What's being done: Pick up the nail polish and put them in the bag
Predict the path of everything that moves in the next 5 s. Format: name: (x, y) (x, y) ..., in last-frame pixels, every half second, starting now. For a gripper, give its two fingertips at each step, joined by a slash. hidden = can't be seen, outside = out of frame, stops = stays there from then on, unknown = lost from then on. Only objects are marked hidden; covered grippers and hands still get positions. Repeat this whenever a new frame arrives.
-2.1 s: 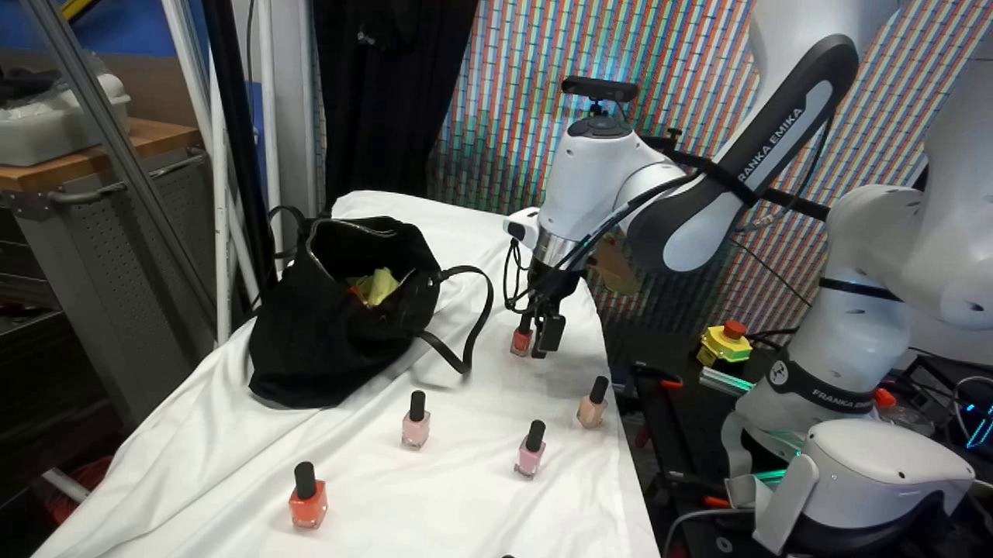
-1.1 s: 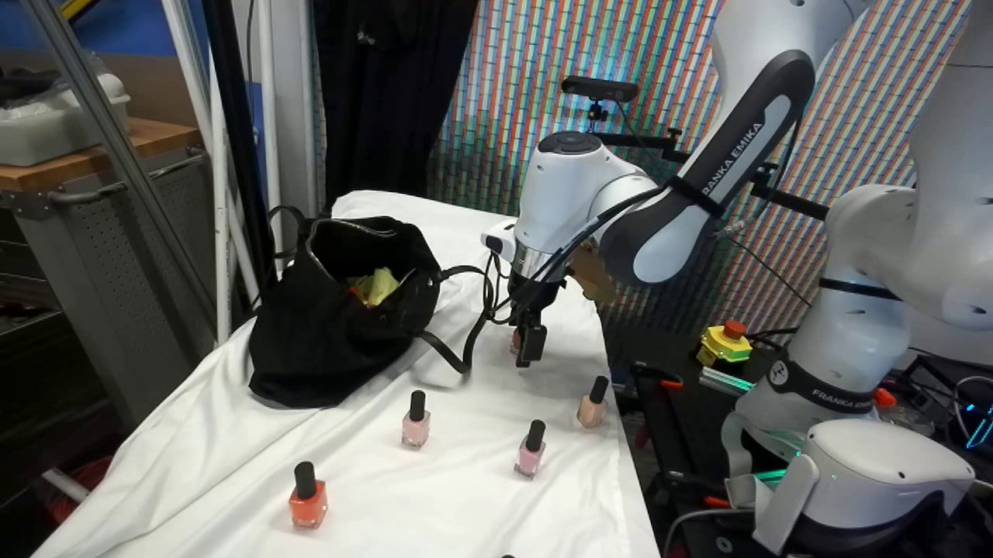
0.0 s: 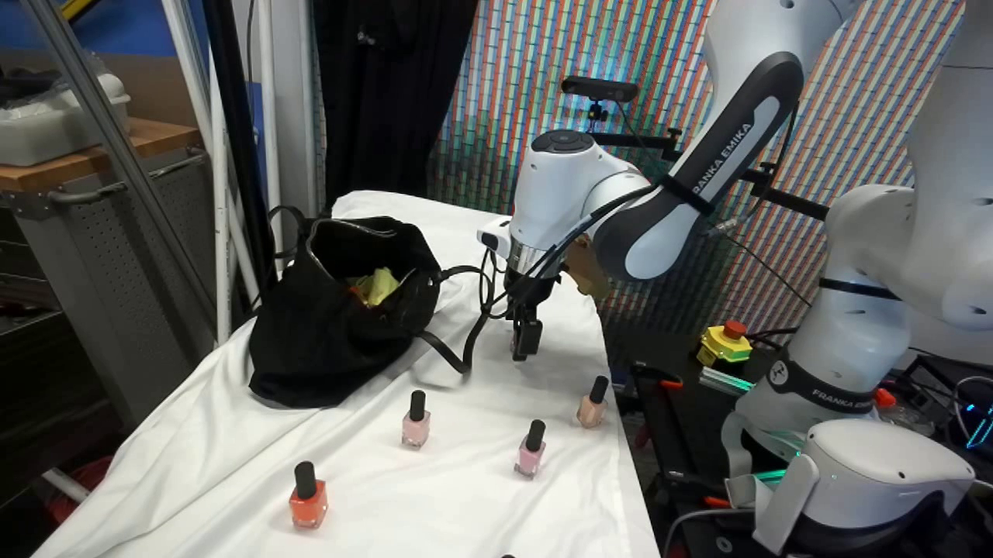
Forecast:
red nail polish bottle: (523, 335) (523, 335) (523, 335) (523, 334) (522, 331) (517, 323) (484, 293) (452, 263) (410, 244) (387, 259) (386, 289)
gripper: (510, 320)/(518, 358) (510, 320)/(520, 358) (510, 319)/(521, 358) (511, 326)/(520, 355) (513, 334)/(519, 351) (513, 328)/(519, 345) (490, 304)/(496, 322) (442, 260)/(447, 280) (402, 232)/(406, 252) (376, 234)/(378, 253) (367, 222)/(372, 259)

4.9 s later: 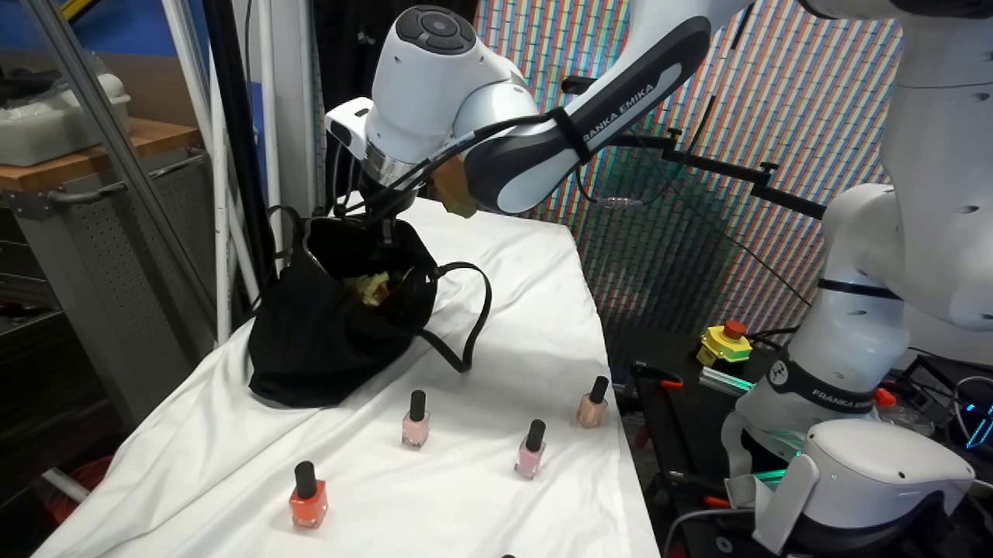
gripper: (368, 226)/(371, 257) (374, 214)/(380, 259) (416, 220)/(421, 263) (461, 237)/(464, 280) (497, 265)/(503, 307) (519, 295)/(528, 339) (538, 323)/(549, 368) (552, 344)/(565, 389) (567, 358)/(587, 403) (577, 369)/(601, 414) (585, 377)/(612, 422)

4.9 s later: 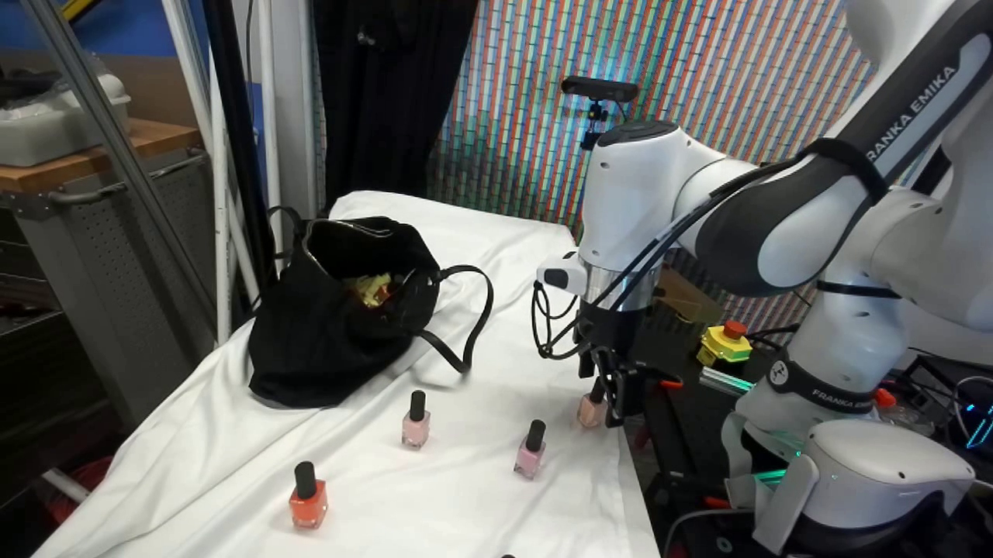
gripper: (585, 376)/(612, 422) (586, 379)/(614, 425) (586, 380)/(614, 426) (589, 377)/(616, 424) (588, 376)/(613, 422) (578, 381)/(601, 428) (576, 380)/(597, 425) stops

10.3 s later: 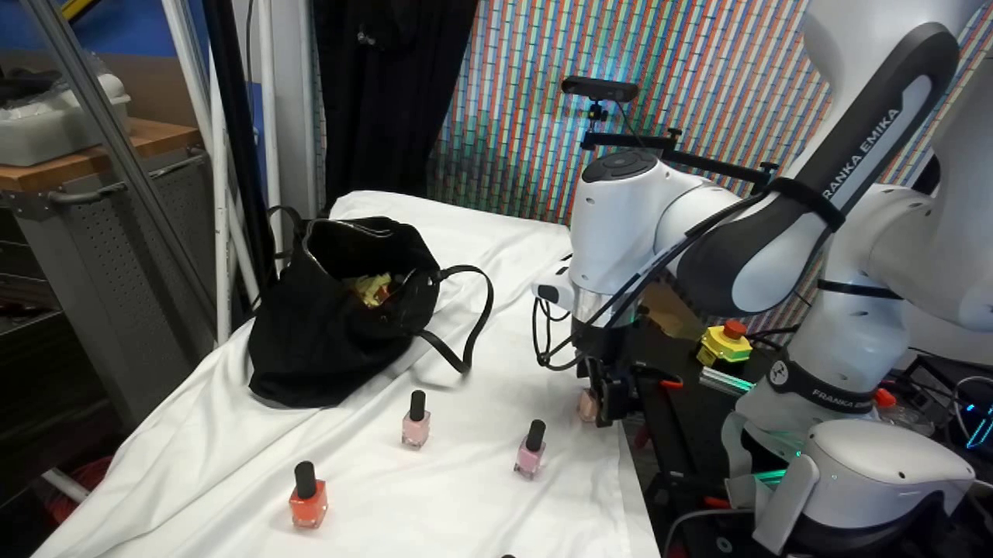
peach nail polish bottle: (591, 400) (591, 398) (588, 391) (581, 366) (542, 327) (501, 286) (420, 267) (365, 265) hidden hidden hidden
gripper: (582, 376)/(602, 422) (589, 386)/(605, 418) (588, 389)/(598, 408) (580, 368)/(589, 386) (557, 331)/(567, 348) (502, 290)/(510, 307) (424, 273)/(428, 290) (365, 272)/(365, 290) (344, 273)/(343, 300) (360, 255)/(361, 295) (422, 234)/(427, 274)

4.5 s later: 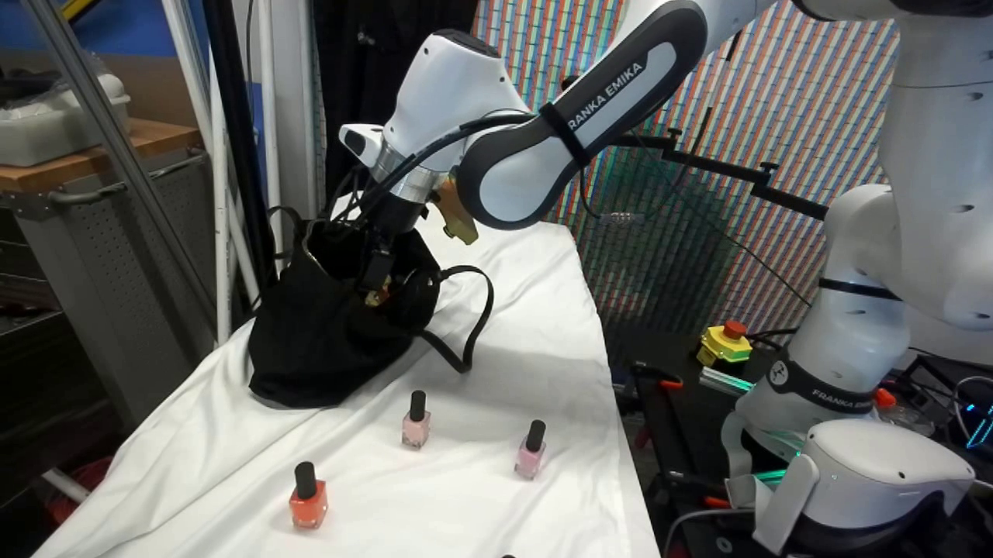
gripper: (357, 256)/(358, 296) (417, 235)/(422, 275) (482, 243)/(489, 284) (523, 286)/(533, 329) (542, 324)/(556, 367) (552, 355)/(573, 405) (558, 396)/(583, 456) (537, 407)/(549, 470) (521, 400)/(520, 461) (519, 402)/(514, 460) (522, 409)/(517, 468)

